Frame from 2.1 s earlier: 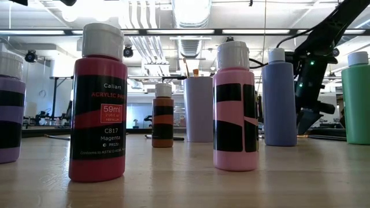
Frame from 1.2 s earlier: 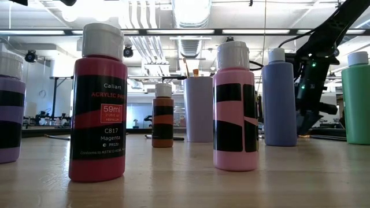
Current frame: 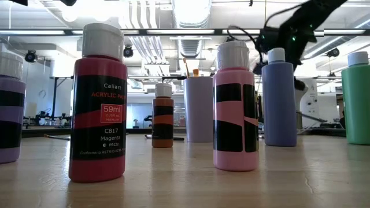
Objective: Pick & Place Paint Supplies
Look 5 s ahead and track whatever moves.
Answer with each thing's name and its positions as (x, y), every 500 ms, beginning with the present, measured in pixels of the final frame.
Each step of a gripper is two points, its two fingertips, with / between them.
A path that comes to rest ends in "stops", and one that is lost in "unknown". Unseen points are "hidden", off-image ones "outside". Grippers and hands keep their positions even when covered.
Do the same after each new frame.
black paintbrush with orange bristles: (283, 113) (257, 69) (230, 40) (203, 12) (206, 30) (199, 60) (199, 78) (200, 94) (207, 101) (211, 102) (214, 102)
lavender cup: (199, 109) (199, 109) (199, 109) (199, 109) (199, 109) (199, 109) (199, 109) (201, 109) (209, 109) (212, 109) (213, 109)
robot's right gripper: (267, 105)/(267, 105) (233, 55)/(233, 55) outside outside outside (197, 19)/(197, 19) (191, 42)/(191, 42) (190, 59)/(190, 59) (191, 68)/(191, 68) (191, 66)/(191, 66) (191, 58)/(191, 62)

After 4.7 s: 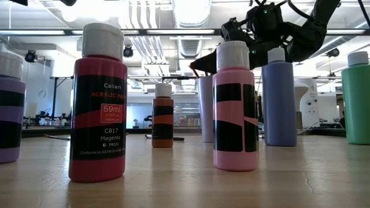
black paintbrush with orange bristles: (212, 103) (214, 101) (214, 101) (214, 101) (214, 101) (214, 101) (213, 101) (206, 99) (198, 99) stops
lavender cup: (213, 109) (213, 109) (213, 109) (213, 109) (213, 109) (213, 109) (213, 109) (207, 109) (201, 109) stops
robot's right gripper: (191, 64)/(191, 64) (194, 42)/(193, 47) (247, 55)/(246, 57) (247, 91)/(247, 91) (239, 107)/(239, 107) (234, 101)/(234, 101) (237, 100)/(237, 100) (230, 96)/(230, 96) (221, 89)/(221, 89) (237, 87)/(237, 87) (247, 108)/(248, 109)

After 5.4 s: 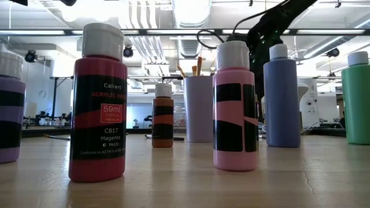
black paintbrush with brown bristles: (273, 137) (273, 137) (273, 137) (273, 137) (275, 137) (284, 137) (283, 129) (269, 108) (254, 77) (236, 35) (227, 13)
robot's right gripper: (238, 109)/(244, 112) (244, 125)/(251, 126) (249, 136)/(256, 137) (250, 139)/(257, 140) (256, 140)/(259, 141) (260, 141)/(262, 141) (249, 123)/(249, 123) (245, 96)/(245, 96) (232, 65)/(232, 65) (221, 15)/(221, 15) outside

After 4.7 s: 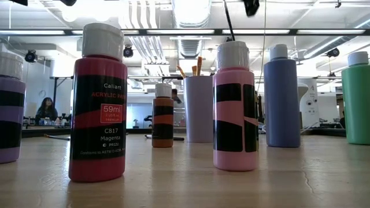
black paintbrush with brown bristles: (228, 18) (225, 10) (225, 6) (216, 20) (201, 43) (198, 66) (198, 88) (199, 100) stops
robot's right gripper: outside outside outside outside (197, 5)/(197, 5) (190, 28)/(190, 28) (190, 52)/(190, 52) (193, 68)/(193, 68) (191, 60)/(191, 64) (205, 31)/(205, 39) outside

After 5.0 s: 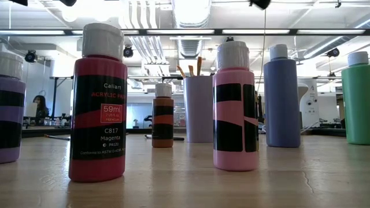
blue paint bottle: (282, 97) (282, 97) (282, 97) (282, 97) (282, 97) (282, 97) (282, 97) (281, 97) (281, 98) (272, 85) (258, 71)
robot's right gripper: outside outside (314, 28)/(310, 35) (310, 50)/(303, 60) (294, 39)/(288, 53) (285, 48)/(280, 62) (277, 57)/(274, 67) (274, 57)/(271, 64) (273, 58)/(271, 62) (269, 44)/(267, 47) (247, 44)/(249, 45)

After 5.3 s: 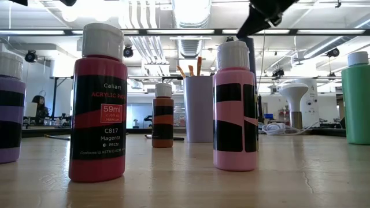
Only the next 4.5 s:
blue paint bottle: (246, 62) (226, 54) (217, 76) (213, 91) hidden hidden hidden hidden hidden hidden
robot's right gripper: (237, 36)/(240, 37) (222, 25)/(225, 27) (211, 58)/(214, 59) (208, 75)/(211, 77) (205, 88)/(208, 89) (209, 94)/(212, 95) (210, 95)/(213, 97) (210, 95)/(215, 97) (211, 82)/(217, 84) (225, 48)/(229, 52)

